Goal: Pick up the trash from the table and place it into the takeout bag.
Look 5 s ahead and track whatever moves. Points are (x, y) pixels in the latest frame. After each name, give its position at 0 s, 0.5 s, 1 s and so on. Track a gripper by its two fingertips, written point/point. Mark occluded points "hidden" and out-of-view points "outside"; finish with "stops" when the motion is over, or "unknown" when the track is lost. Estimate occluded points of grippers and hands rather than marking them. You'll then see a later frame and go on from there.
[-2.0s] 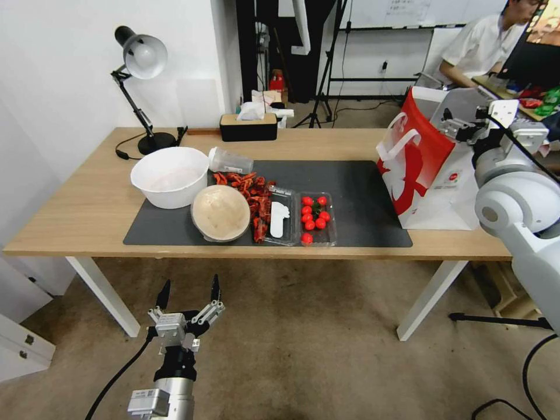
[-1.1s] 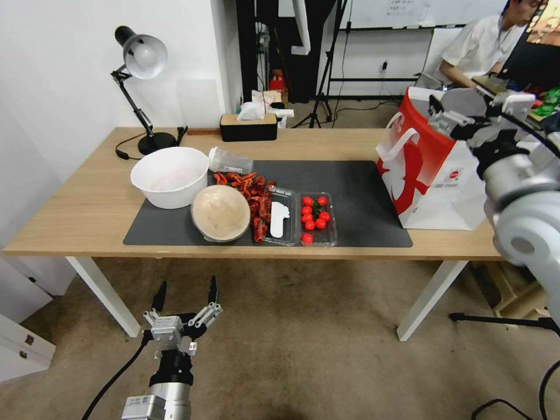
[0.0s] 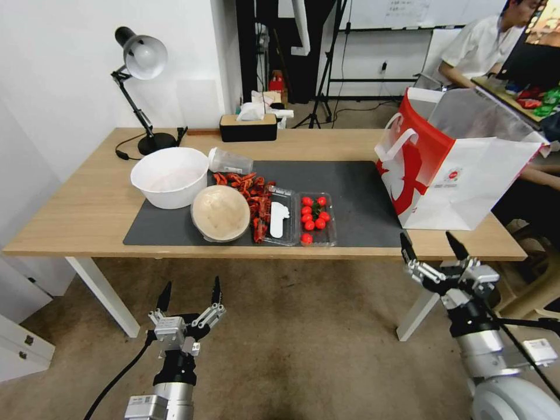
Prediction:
beige paper bowl: (220, 213) (220, 213) (220, 213) (220, 213) (220, 213) (220, 213) (220, 213) (220, 213) (223, 211) (246, 185) (302, 121)
robot's left gripper: (172, 282)/(217, 278) (171, 280)/(215, 276) (171, 276)/(215, 271) (164, 227)/(194, 211) (184, 222)/(206, 201) (183, 232)/(205, 210) (196, 235)/(217, 213) (204, 232)/(217, 217) (208, 222)/(210, 220) (230, 189)/(230, 189) (292, 115)/(292, 115)
robot's right gripper: (446, 232)/(403, 234) (425, 256)/(386, 257) (424, 258)/(385, 259) (425, 260)/(385, 260) (424, 257)/(384, 258) (412, 255)/(374, 258) (411, 257)/(373, 261) (412, 261)/(373, 264) (407, 262)/(368, 265) (408, 258)/(369, 261) (412, 265)/(370, 267)

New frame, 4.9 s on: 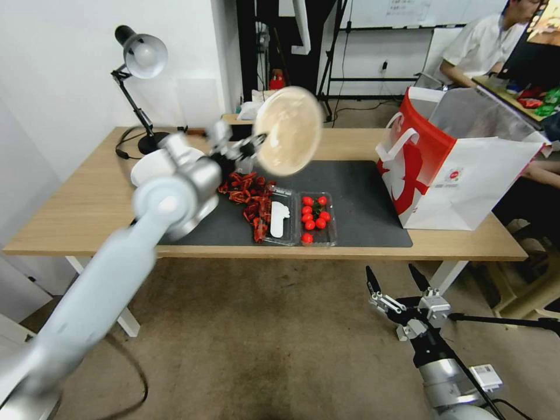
beige paper bowl: (287, 131) (358, 84) (420, 61) (457, 69) (463, 82) (468, 94) hidden hidden hidden hidden hidden
robot's left gripper: (277, 126)/(277, 126) (343, 79)/(343, 79) (400, 46)/(400, 46) (425, 71)/(425, 71) (429, 80)/(429, 80) (443, 90)/(443, 90) (444, 91)/(459, 104) (399, 95)/(433, 119) (334, 113)/(369, 133) (265, 144)/(301, 164) (204, 191)/(242, 206)
robot's right gripper: (410, 264)/(369, 266) (421, 270)/(378, 272) (424, 274)/(380, 276) (427, 281)/(383, 282) (428, 280)/(384, 281) (429, 280)/(384, 280) (429, 280)/(385, 279) (427, 278)/(383, 278) (421, 274)/(378, 274) (421, 276)/(378, 276) (414, 273)/(371, 276)

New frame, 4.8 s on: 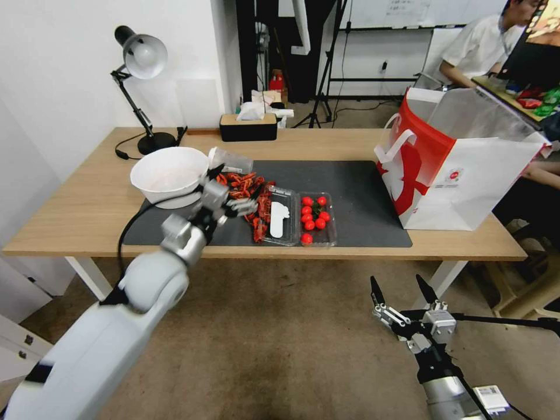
robot's left gripper: (225, 165)/(262, 183) (182, 224)/(222, 235) (152, 248)/(195, 255) (148, 258)/(191, 262) (150, 257)/(192, 261) (160, 229)/(201, 236) (175, 163)/(213, 168) (211, 118)/(240, 136) (245, 127)/(256, 156) (234, 126)/(237, 157) (234, 133)/(234, 162)
robot's right gripper: (417, 274)/(374, 276) (408, 271)/(366, 274) (405, 268)/(364, 273) (399, 265)/(358, 271) (399, 264)/(359, 269) (398, 264)/(359, 269) (399, 264)/(360, 269) (409, 266)/(368, 270) (422, 270)/(379, 273) stops

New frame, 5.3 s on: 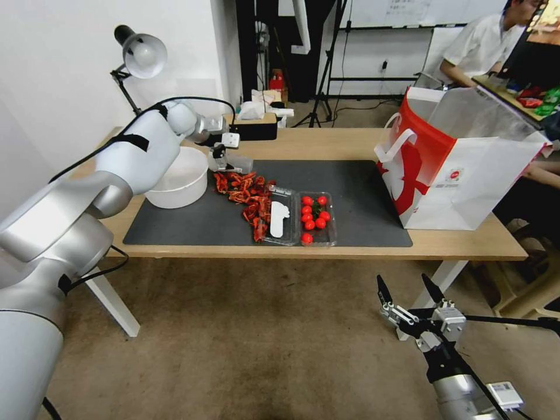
clear plastic cup: (230, 162) (230, 162) (230, 162) (230, 162) (229, 162) (245, 139) (348, 92) hidden hidden hidden hidden
robot's left gripper: (233, 138)/(232, 168) (235, 138)/(233, 167) (233, 140)/(231, 169) (234, 145)/(232, 172) (233, 154)/(232, 166) (249, 136)/(249, 139) (353, 84)/(353, 85) (460, 49)/(460, 49) (480, 86)/(480, 87) (467, 99)/(476, 104) (438, 82)/(468, 101)

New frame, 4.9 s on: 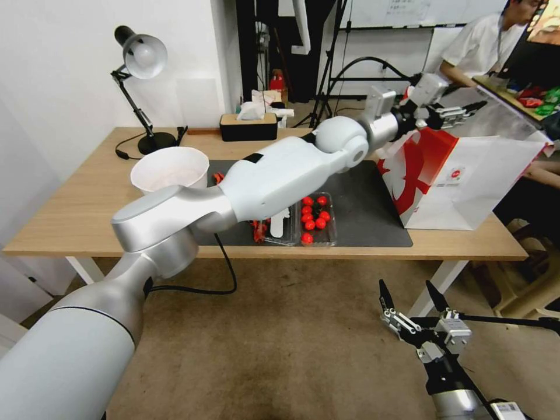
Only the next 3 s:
robot's left gripper: (454, 86)/(480, 102) (353, 87)/(387, 109) (261, 121)/(297, 140) (183, 175)/(224, 186) (141, 238)/(185, 241) (161, 257)/(204, 259) (167, 257)/(209, 259)
robot's right gripper: (427, 280)/(382, 279) (423, 278)/(380, 278) (413, 275)/(371, 277) (401, 272)/(359, 275) (396, 271)/(355, 274) (402, 273)/(360, 275) (394, 273)/(353, 277)

